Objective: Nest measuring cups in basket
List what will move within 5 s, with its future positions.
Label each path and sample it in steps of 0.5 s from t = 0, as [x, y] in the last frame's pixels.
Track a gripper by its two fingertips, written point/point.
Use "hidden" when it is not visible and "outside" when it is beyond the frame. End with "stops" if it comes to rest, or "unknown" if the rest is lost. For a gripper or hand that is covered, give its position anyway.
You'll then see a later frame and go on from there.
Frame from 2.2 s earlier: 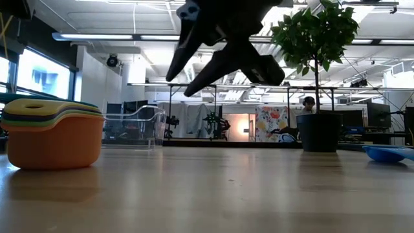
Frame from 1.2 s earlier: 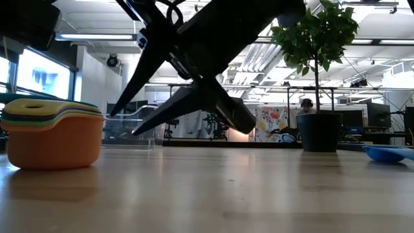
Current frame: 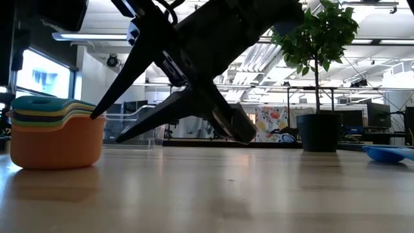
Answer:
robot's left gripper: [0, 89]/[0, 80] [55, 14]/[50, 1] outside [98, 9]/[95, 2] [114, 20]/[113, 14] [125, 28]/[126, 22] [131, 33]/[132, 28] [127, 31]/[128, 25] [107, 3]/outside outside outside
robot's right gripper: [96, 121]/[116, 140] [119, 55]/[138, 77] [243, 60]/[262, 72] [378, 61]/[396, 65] outside outside outside outside [382, 78]/[382, 78] [211, 30]/[211, 30] outside

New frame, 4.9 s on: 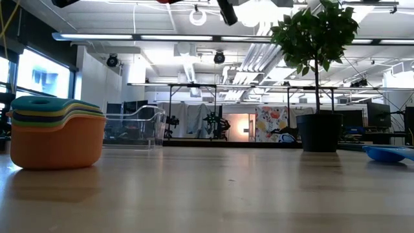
orange measuring cup: [57, 142] [57, 142] [57, 142] [57, 142] [66, 142] [90, 141] [132, 141] [149, 140] stops
green measuring cup: [57, 133] [57, 133] [57, 133] [57, 133] [66, 133] [90, 132] [133, 132] [150, 132] stops
dark purple measuring cup: [56, 127] [56, 127] [56, 127] [56, 127] [66, 127] [90, 126] [134, 126] [151, 126] stops
yellow measuring cup: [56, 120] [56, 120] [56, 120] [56, 120] [66, 120] [91, 120] [135, 120] [151, 120] stops
teal measuring cup: [53, 112] [53, 112] [53, 112] [53, 112] [64, 112] [92, 112] [136, 113] [153, 113] stops
red measuring cup: [166, 1] [168, 12] [169, 23] [174, 25] [177, 24] [181, 25] [190, 31] [190, 23] [175, 6] [164, 15] [161, 39]
robot's left gripper: outside [68, 6]/outside [45, 50]/[43, 42] [22, 101]/[22, 97] [11, 136]/[12, 133] [26, 158]/[29, 155] [73, 168]/[77, 164] [64, 134]/[66, 130] [87, 71]/[88, 65] [109, 38]/[110, 32] [112, 47]/[115, 42]
robot's right gripper: outside [169, 10]/[169, 10] [183, 35]/[183, 35] [186, 38]/[186, 38] [186, 36]/[186, 36] [189, 37]/[189, 37] [200, 46]/[200, 46] [203, 43]/[203, 43] [172, 7]/[172, 7] [162, 21]/[162, 21] [167, 58]/[167, 58]

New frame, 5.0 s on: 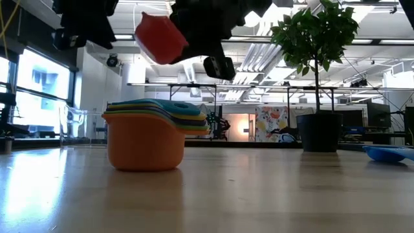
red measuring cup: [161, 39] [164, 62] [158, 76] [161, 87] [158, 95] [155, 107] stops
robot's left gripper: [112, 47]/[115, 42] [115, 48]/[118, 43] [115, 48]/[118, 43] [115, 48]/[118, 43] [115, 48]/[117, 43] [114, 48]/[117, 43] [108, 44]/[109, 38] [106, 42]/[104, 36] [108, 43]/[107, 38] [115, 46]/[114, 42] [118, 47]/[118, 43]
robot's right gripper: [167, 58]/[167, 58] [170, 83]/[170, 83] [167, 95]/[167, 95] [172, 108]/[172, 108] [170, 106]/[171, 108] [166, 90]/[174, 101] [173, 61]/[182, 71] [293, 103]/[305, 104] [344, 99]/[352, 96] [347, 106]/[353, 102] [369, 125]/[377, 122]

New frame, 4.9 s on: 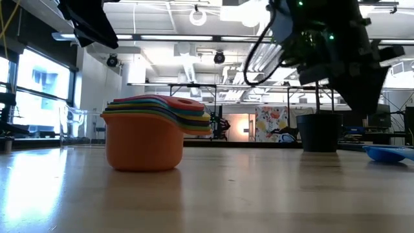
blue measuring cup: [390, 153] [390, 153] [383, 148] [336, 116] [271, 71] [206, 25] [167, 23] [162, 38] [162, 71] [173, 79] [164, 100]
robot's left gripper: [118, 47]/[117, 43] [120, 48]/[120, 44] [120, 48]/[121, 44] [115, 47]/[115, 43] [94, 54]/[93, 50] [85, 48]/[84, 43] [77, 51]/[76, 46] stops
robot's right gripper: [363, 119]/[370, 116] [374, 150]/[382, 148] [374, 156]/[375, 156] [307, 109]/[307, 109] [245, 37]/[245, 37] [194, 5]/[194, 5] [147, 17]/[147, 17] [142, 34]/[142, 34] [137, 68]/[137, 68] [147, 74]/[147, 75] [142, 71]/[152, 78]

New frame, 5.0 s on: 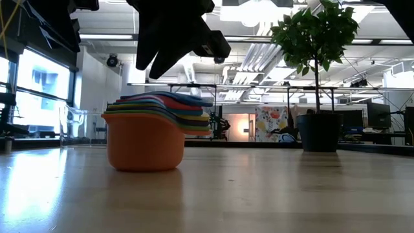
robot's left gripper: [78, 52]/[76, 47] [79, 51]/[77, 46] [79, 49]/[77, 44] [79, 49]/[78, 44] [83, 50]/[83, 45] [91, 51]/[93, 46] [111, 38]/[113, 33] [112, 37]/[114, 32] [126, 27]/[129, 21] outside outside
robot's right gripper: [142, 71]/[152, 78] [170, 45]/[178, 51] [225, 52]/[232, 54] [259, 56]/[262, 57] [292, 63]/[295, 65] [302, 77]/[303, 80] [312, 78]/[312, 83] [321, 78]/[319, 83] [322, 82]/[320, 87] stops

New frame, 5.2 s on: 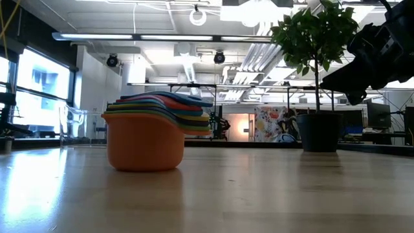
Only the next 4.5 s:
green measuring cup: [150, 132] [150, 132] [150, 132] [150, 132] [150, 132] [147, 132] [141, 133] stops
dark purple measuring cup: [151, 126] [151, 126] [151, 126] [151, 126] [151, 126] [146, 126] [139, 127] [135, 125] stops
yellow measuring cup: [152, 120] [152, 120] [152, 120] [152, 120] [152, 120] [146, 121] [136, 121] [131, 118] stops
teal measuring cup: [153, 113] [153, 113] [153, 113] [153, 113] [153, 113] [145, 114] [131, 115] [128, 113] stops
red measuring cup: [156, 107] [156, 107] [156, 107] [156, 107] [156, 107] [145, 108] [126, 109] stops
blue measuring cup: [164, 100] [164, 100] [164, 100] [164, 100] [164, 100] [146, 101] [118, 102] stops
robot's left gripper: outside outside [215, 30]/[219, 22] [225, 70]/[223, 68] [226, 88]/[223, 87] [216, 116]/[211, 116] [180, 128]/[172, 128] [158, 117]/[150, 115] [101, 49]/[99, 41] [97, 68]/[98, 63]

